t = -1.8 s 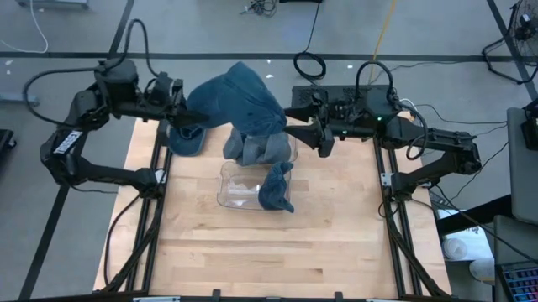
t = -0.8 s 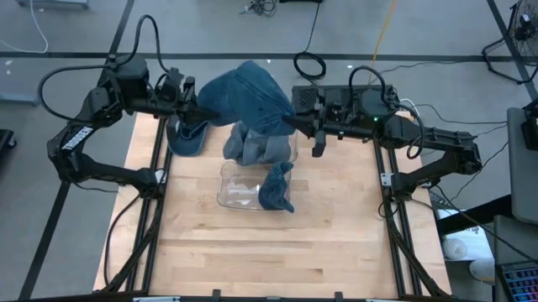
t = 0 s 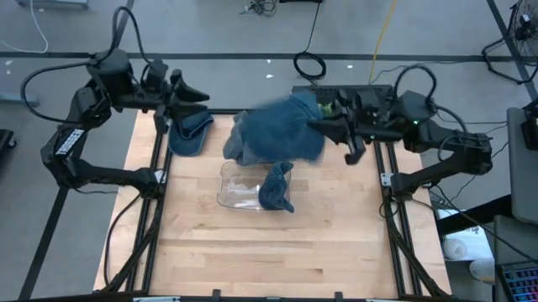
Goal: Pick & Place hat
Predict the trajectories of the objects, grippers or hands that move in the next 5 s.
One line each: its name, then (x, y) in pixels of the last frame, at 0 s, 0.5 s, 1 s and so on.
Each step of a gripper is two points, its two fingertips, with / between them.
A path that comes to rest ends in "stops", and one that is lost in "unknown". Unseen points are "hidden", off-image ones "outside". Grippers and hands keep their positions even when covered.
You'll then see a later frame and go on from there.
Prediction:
blue baseball cap: (282, 128) (303, 176) (282, 176) (265, 174) (258, 168) (255, 174) (256, 180) (256, 183) (256, 191) stops
robot's left gripper: (209, 99)/(207, 108) (208, 95)/(206, 104) (192, 95)/(189, 106) (168, 98)/(158, 120) (160, 99)/(150, 123) (160, 99)/(151, 123) (160, 99)/(151, 123) (161, 101)/(150, 123) stops
robot's right gripper: (307, 121)/(307, 120) (318, 161)/(317, 160) (290, 172)/(290, 171) (256, 169)/(256, 168) (245, 157)/(245, 156) (238, 166)/(238, 166) (247, 178)/(247, 177) (251, 179)/(251, 178) (244, 185)/(244, 184) (256, 179)/(256, 179) (256, 175)/(257, 174)

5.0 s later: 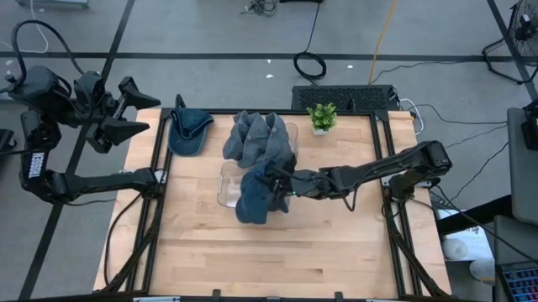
blue baseball cap: (256, 195) (256, 195) (255, 195) (259, 191) (262, 187) (265, 184) stops
robot's left gripper: (164, 103)/(153, 124) (166, 107)/(153, 128) (165, 108)/(153, 129) (165, 108)/(152, 130) (165, 110)/(152, 131) (166, 109)/(153, 130) (166, 98)/(159, 117) (176, 90)/(173, 106) (190, 85)/(194, 103) (194, 107)/(205, 122) (182, 119)/(199, 129)
robot's right gripper: (256, 175)/(257, 174) (256, 181)/(256, 181) (253, 173)/(254, 173) (255, 178)/(255, 178) (252, 187)/(254, 182) (257, 186)/(261, 174) (277, 157)/(280, 145) (299, 132)/(302, 122) (318, 115)/(323, 96) (313, 129)/(320, 101) (312, 132)/(318, 104)

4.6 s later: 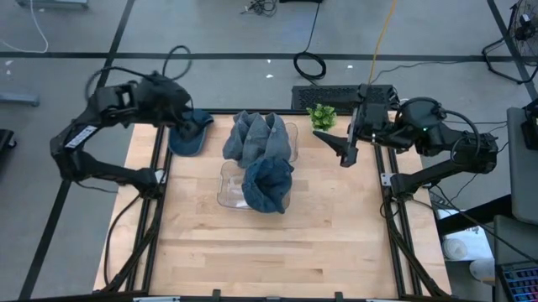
blue baseball cap: (189, 131) (189, 131) (189, 131) (189, 131) (189, 131) (189, 131) (190, 131) (191, 132) (201, 121) (213, 108) (210, 83)
robot's left gripper: (192, 110)/(204, 124) (181, 120)/(198, 128) (181, 129)/(199, 138) (185, 139)/(203, 142) (190, 141)/(207, 142) (192, 142)/(208, 144) (198, 143)/(203, 143) (204, 141)/(204, 141) (202, 132)/(202, 132) (214, 124)/(214, 124) (207, 101)/(207, 101)
robot's right gripper: (313, 130)/(319, 101) (311, 133)/(318, 105) (311, 136)/(317, 108) (309, 139)/(315, 111) (305, 138)/(312, 110) (304, 135)/(310, 108) (304, 134)/(310, 106) (305, 132)/(310, 104) (299, 139)/(304, 112) (298, 135)/(303, 110) (302, 145)/(300, 119)

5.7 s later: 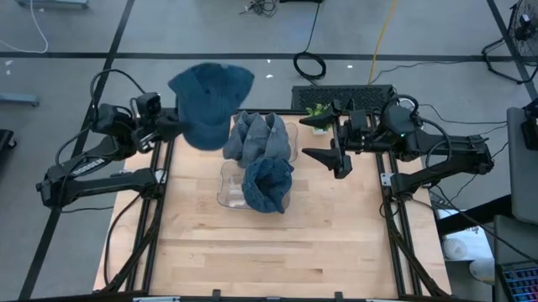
blue baseball cap: (210, 102) (216, 118) (223, 122) (251, 144) (256, 153) (258, 162) (260, 168) (263, 162) (269, 159) (300, 176) (284, 195)
robot's left gripper: (193, 124)/(192, 124) (193, 137)/(192, 138) (203, 136)/(203, 136) (223, 155)/(223, 156) (231, 162)/(231, 162) (236, 173)/(236, 174) (233, 172)/(233, 173) (234, 167)/(234, 167) (236, 158)/(230, 162) (236, 123)/(226, 133) (238, 124)/(223, 136)
robot's right gripper: (302, 148)/(300, 122) (299, 125)/(307, 106) (297, 125)/(304, 101) (296, 132)/(301, 110) (294, 138)/(296, 118) (294, 150)/(293, 127) (291, 169)/(291, 145) (292, 174)/(290, 158) (301, 167)/(301, 167) (314, 168)/(314, 168) (290, 184)/(290, 184)

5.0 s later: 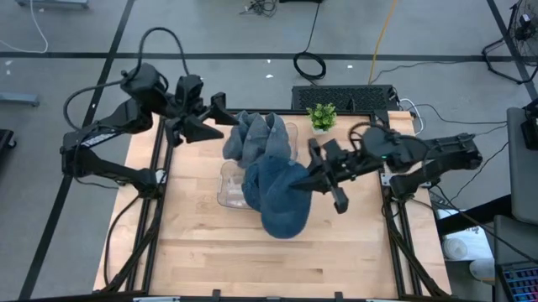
blue baseball cap: (284, 195) (272, 204) (268, 202) (269, 198) (262, 194) (252, 181) (244, 170) (246, 165) (239, 170) (229, 176) (220, 168)
robot's left gripper: (238, 124)/(223, 136) (258, 145)/(242, 155) (274, 171)/(259, 181) (271, 178)/(262, 182) (254, 183)/(254, 183) (230, 173)/(230, 173) (237, 159)/(236, 159) (240, 145)/(240, 145) (222, 177)/(222, 177) (215, 179)/(215, 179) (207, 165)/(207, 165)
robot's right gripper: (290, 184)/(290, 184) (278, 198)/(278, 198) (277, 191)/(277, 191) (275, 190)/(275, 190) (275, 189)/(274, 189) (290, 182)/(287, 178) (294, 122)/(294, 118) (286, 103)/(286, 103) (282, 117)/(282, 116) (253, 177)/(252, 169) (243, 181)/(244, 168)

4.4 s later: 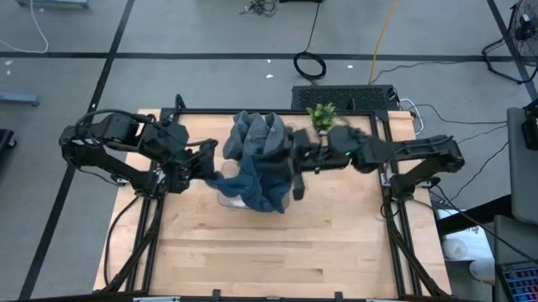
blue baseball cap: (231, 178) (222, 169) (213, 161) (217, 155) (227, 147) (238, 140) (246, 137) (251, 138) (254, 139) (255, 140) (249, 146)
robot's left gripper: (216, 180)/(216, 180) (210, 168)/(210, 168) (203, 157)/(203, 158) (206, 146)/(206, 146) (215, 137)/(215, 137) (220, 119)/(220, 120) (217, 100)/(221, 115) (220, 123)/(223, 125) (223, 141)/(229, 130) (240, 154)/(249, 146) (245, 150)/(249, 147)
robot's right gripper: (256, 165)/(256, 159) (244, 187)/(244, 175) (243, 176)/(245, 162) (241, 169)/(245, 155) (242, 168)/(241, 160) (247, 168)/(247, 167) (267, 144)/(267, 144) (270, 143)/(270, 143) (277, 154)/(277, 154) (277, 155)/(277, 155) (277, 158)/(277, 158)

